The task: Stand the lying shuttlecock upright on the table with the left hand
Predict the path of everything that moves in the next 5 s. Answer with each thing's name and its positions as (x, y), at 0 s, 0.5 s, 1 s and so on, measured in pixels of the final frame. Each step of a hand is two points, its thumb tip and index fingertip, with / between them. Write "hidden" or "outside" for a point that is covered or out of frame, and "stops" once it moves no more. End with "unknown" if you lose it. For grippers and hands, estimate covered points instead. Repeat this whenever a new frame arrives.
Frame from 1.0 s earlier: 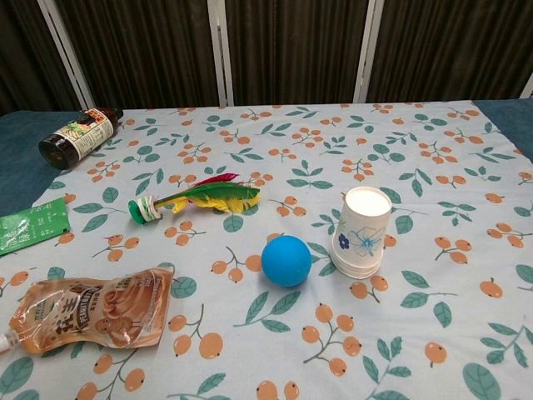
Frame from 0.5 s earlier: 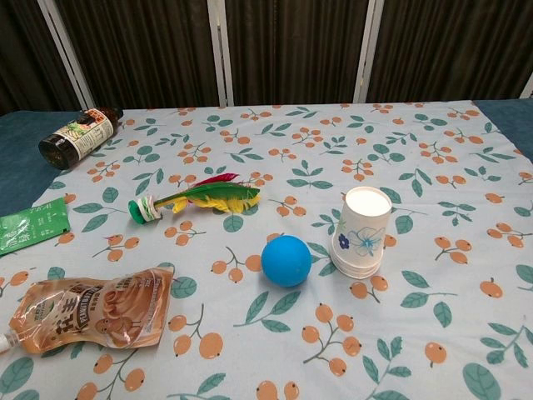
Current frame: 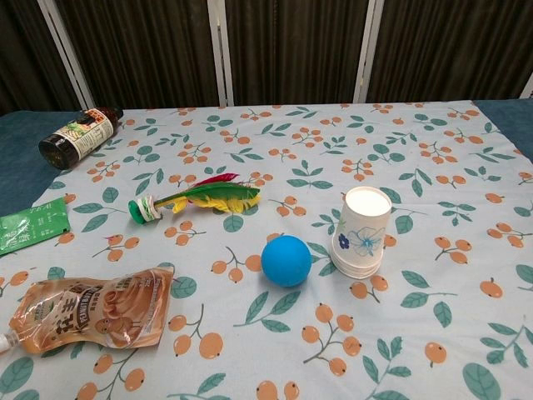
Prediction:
colorful feather shuttlecock: (198, 198) (198, 198) (198, 198) (198, 198) (198, 198) (199, 198) (203, 196) (216, 182) (206, 161) (153, 148) (152, 176)
left robot hand: outside outside (132, 167)/(135, 144) (187, 177)/(188, 158) (212, 190)/(212, 171) (220, 197)/(222, 179) (227, 194)/(230, 178) (232, 175)/(236, 157) (208, 146)/(213, 127) (142, 124)/(147, 105) (140, 152)/(142, 138)

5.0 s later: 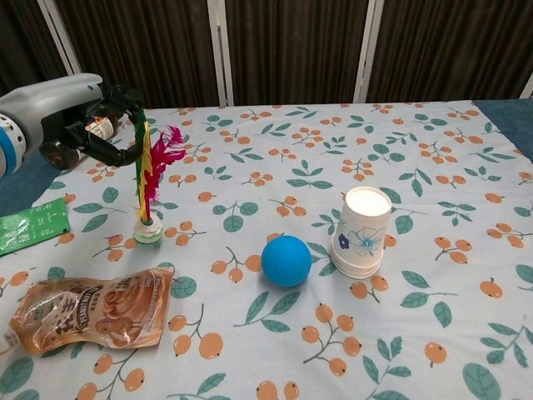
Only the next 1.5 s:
colorful feather shuttlecock: (152, 176) (169, 185) (168, 190) (168, 192)
left robot hand: (140, 152)/(142, 138) (150, 165)/(152, 152) (143, 153)/(151, 99) outside

